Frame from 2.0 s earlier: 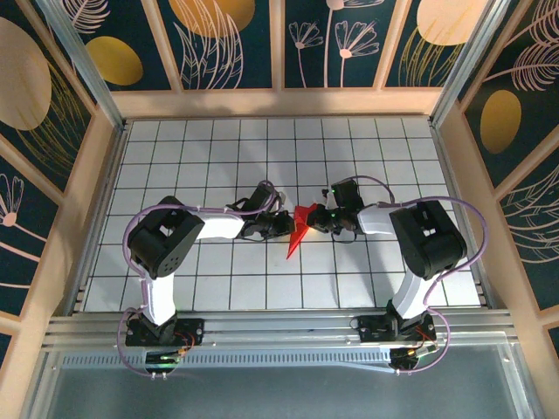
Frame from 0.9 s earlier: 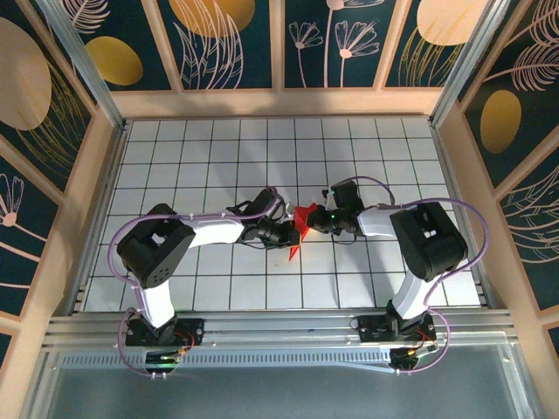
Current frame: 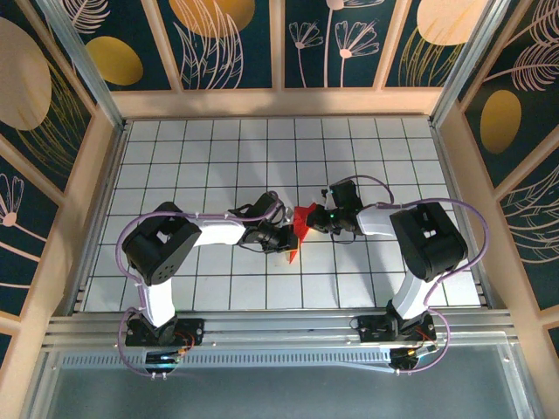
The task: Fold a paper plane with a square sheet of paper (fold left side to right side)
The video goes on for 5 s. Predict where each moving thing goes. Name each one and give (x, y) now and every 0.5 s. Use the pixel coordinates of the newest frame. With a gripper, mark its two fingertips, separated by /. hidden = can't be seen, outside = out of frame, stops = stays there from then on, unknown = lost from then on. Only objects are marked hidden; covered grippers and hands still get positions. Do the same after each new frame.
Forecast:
robot's right gripper: (307, 224)/(308, 224) (307, 224)/(307, 224) (308, 217)/(308, 217) (303, 226)/(304, 226) (306, 227)/(306, 227) (313, 219)/(313, 219) (320, 213)/(320, 213) (328, 204)/(328, 204) (327, 198)/(327, 198) (311, 216)/(311, 216) (311, 218)/(311, 218)

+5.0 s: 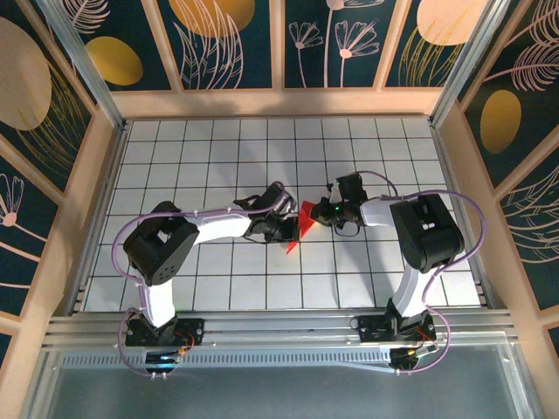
robot's left gripper: (297, 238)/(297, 238) (305, 239)/(305, 239) (297, 248)/(298, 248) (296, 250)/(296, 250) (296, 255)/(297, 255) (299, 238)/(299, 238) (306, 233)/(306, 233) (307, 228)/(307, 228) (302, 236)/(302, 236) (297, 244)/(298, 244) (295, 248)/(295, 248)

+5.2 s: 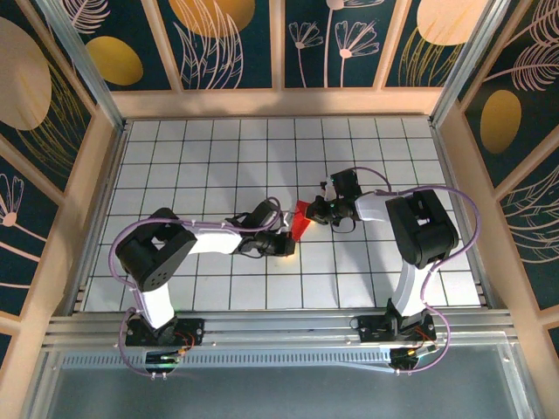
robot's left gripper: (293, 251)/(293, 251) (291, 258)/(291, 258) (287, 253)/(287, 253) (297, 236)/(297, 236) (292, 240)/(293, 240) (293, 240)/(293, 240) (292, 240)/(293, 240) (293, 238)/(293, 238) (294, 234)/(295, 234) (252, 206)/(263, 203) (233, 210)/(246, 206)
robot's right gripper: (307, 218)/(307, 218) (306, 218)/(306, 218) (306, 218)/(306, 218) (305, 217)/(306, 217) (306, 216)/(306, 216) (304, 219)/(304, 219) (301, 228)/(301, 228) (310, 218)/(310, 218) (325, 190)/(328, 191) (304, 194)/(322, 201) (296, 200)/(313, 207)

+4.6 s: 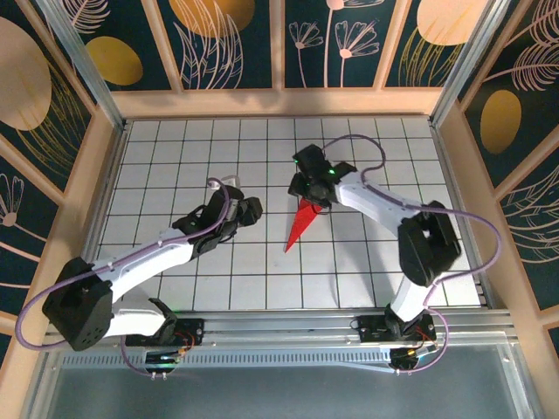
red paper plane: (304, 219) (304, 219) (304, 219) (304, 219) (304, 219) (304, 220) (304, 221) (302, 219) (301, 215) (299, 205) (284, 217)
robot's left gripper: (244, 207)/(257, 204) (232, 210)/(246, 207) (231, 211)/(245, 208) (231, 211)/(245, 208) (231, 213)/(245, 209) (231, 214)/(245, 211) (231, 216)/(245, 213) (231, 217)/(246, 214) (225, 211)/(242, 206) (222, 206)/(236, 198) (227, 208)/(239, 199)
robot's right gripper: (298, 190)/(317, 197) (295, 200)/(312, 207) (295, 204)/(311, 211) (294, 207)/(309, 214) (296, 210)/(310, 217) (298, 214)/(312, 220) (299, 213)/(310, 218) (305, 216)/(308, 218) (306, 204)/(306, 204) (314, 191)/(314, 191) (291, 213)/(291, 213)

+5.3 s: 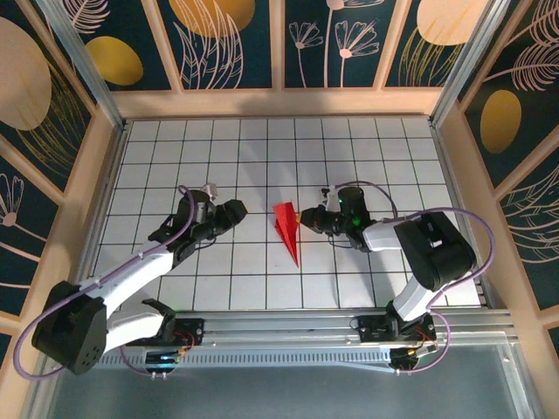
robot's left gripper: (234, 215)/(244, 208) (259, 221)/(269, 215) (275, 220)/(285, 216) (280, 225)/(286, 222) stops
robot's right gripper: (298, 219)/(298, 219) (303, 221)/(303, 221) (304, 221)/(304, 221) (304, 221)/(304, 222) (305, 222)/(305, 222) (307, 213)/(317, 216) (311, 208)/(329, 212) (292, 232)/(306, 235) (285, 229)/(297, 232) (288, 229)/(301, 231) (284, 232)/(297, 234)

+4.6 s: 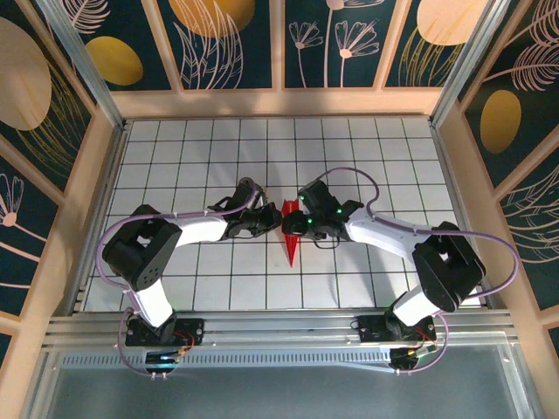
red paper plane: (291, 228) (291, 228) (291, 228) (292, 221) (293, 210) (294, 198) (295, 189) (296, 181) (297, 175) (299, 178) (300, 181)
robot's left gripper: (282, 222)/(283, 221) (282, 222)/(283, 221) (282, 222)/(283, 221) (282, 222)/(283, 221) (281, 221)/(282, 221) (234, 197)/(248, 189) (213, 221)/(231, 214) (215, 225)/(233, 217) (215, 225)/(233, 218) (217, 217)/(235, 210) (216, 210)/(235, 203)
robot's right gripper: (286, 229)/(299, 231) (284, 233)/(298, 234) (285, 237)/(297, 238) (289, 237)/(296, 238) (289, 239)/(292, 239) (294, 207)/(295, 207) (299, 186)/(299, 186) (298, 184)/(302, 184) (295, 185)/(306, 185) (296, 187)/(308, 187) (296, 184)/(311, 184)

